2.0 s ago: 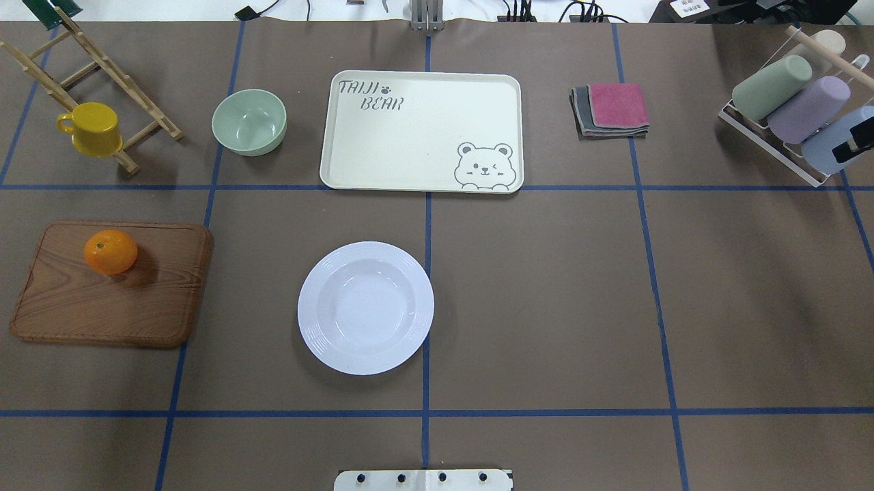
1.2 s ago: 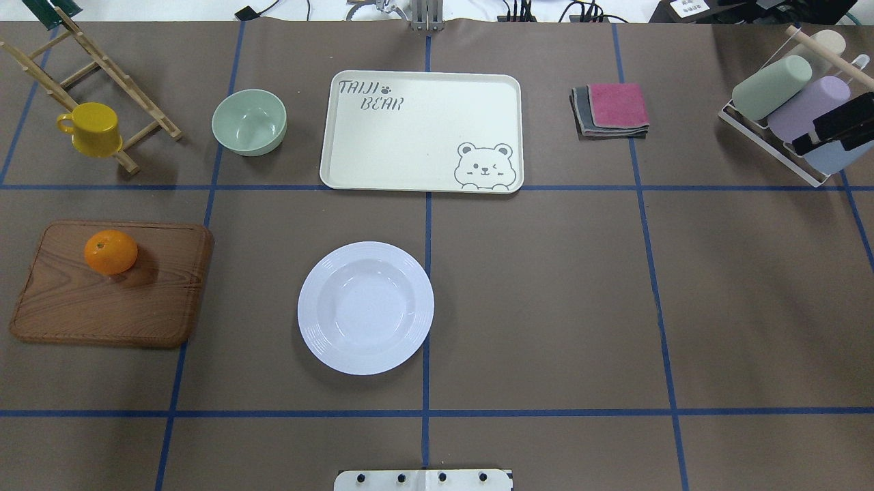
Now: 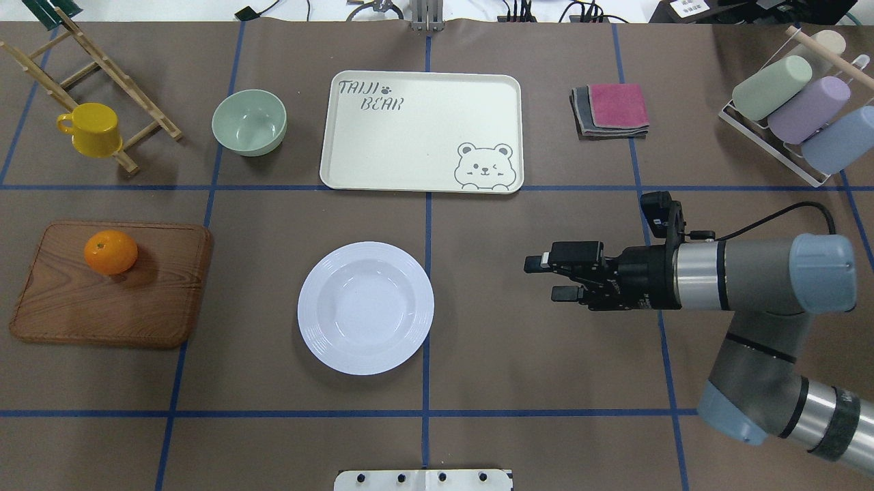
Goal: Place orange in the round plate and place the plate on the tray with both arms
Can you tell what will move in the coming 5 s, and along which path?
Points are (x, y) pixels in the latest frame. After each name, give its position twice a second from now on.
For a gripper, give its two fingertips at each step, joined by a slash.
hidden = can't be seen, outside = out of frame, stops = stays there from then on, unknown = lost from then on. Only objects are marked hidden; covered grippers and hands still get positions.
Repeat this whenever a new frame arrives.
orange: (111, 252) (111, 252) (111, 252) (111, 252) (111, 252) (119, 248) (144, 236) (214, 241) (292, 276) (339, 305) (344, 306)
robot's left gripper: outside (13, 229)/(67, 224) (47, 237)/(101, 232) (67, 241)/(120, 237) (85, 247)/(136, 242) (92, 249)/(138, 246) (125, 237)/(165, 233) (204, 224)/(246, 214) (295, 268)/(337, 257) (319, 304)/(361, 296) (313, 287)/(364, 278)
robot's right gripper: (524, 268)/(550, 296) (462, 308)/(492, 335) (415, 323)/(452, 349) (412, 322)/(449, 349) (413, 321)/(451, 346) (413, 320)/(451, 345) (420, 305)/(458, 326) (402, 287)/(438, 306) (404, 280)/(439, 300) (405, 283)/(439, 303) (403, 290)/(437, 309)

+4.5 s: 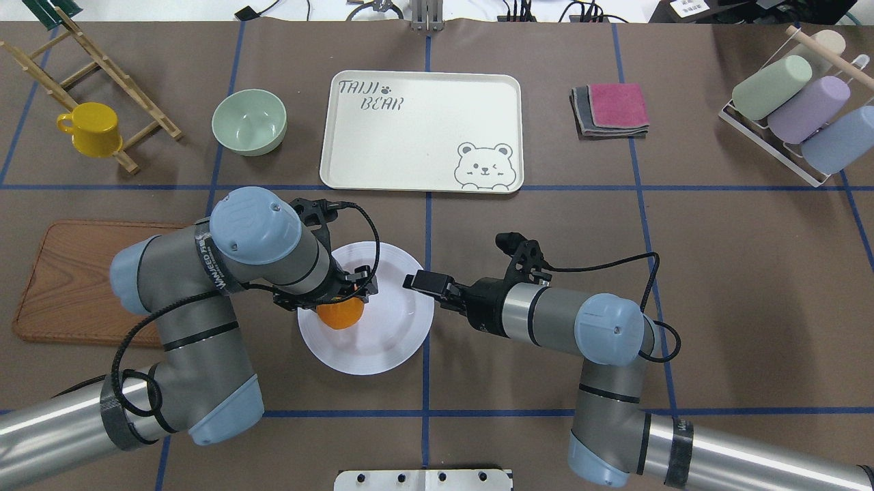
orange: (340, 307) (345, 306) (349, 306) (337, 301) (315, 289) (281, 263) (334, 198) (386, 133) (408, 114) (415, 119) (418, 124)
white round plate: (366, 308) (365, 308) (364, 308) (350, 302) (333, 293) (300, 267) (350, 203) (399, 139) (420, 122) (425, 129) (426, 137)
robot's left gripper: (320, 304)/(362, 296) (312, 285)/(364, 276) (283, 255)/(336, 247) (197, 218)/(252, 216) (133, 185)/(188, 189) (58, 153)/(115, 165) (15, 141)/(72, 157) outside/(48, 158) outside/(47, 158) outside/(39, 159) outside/(36, 161)
robot's right gripper: (405, 284)/(439, 303) (402, 290)/(437, 309) (390, 299)/(424, 317) (387, 297)/(402, 305) (377, 286)/(379, 287) (349, 262)/(350, 263) (391, 170)/(392, 172) (441, 136)/(442, 138) (450, 141)/(450, 143) (448, 143)/(456, 155) (445, 176)/(487, 197)

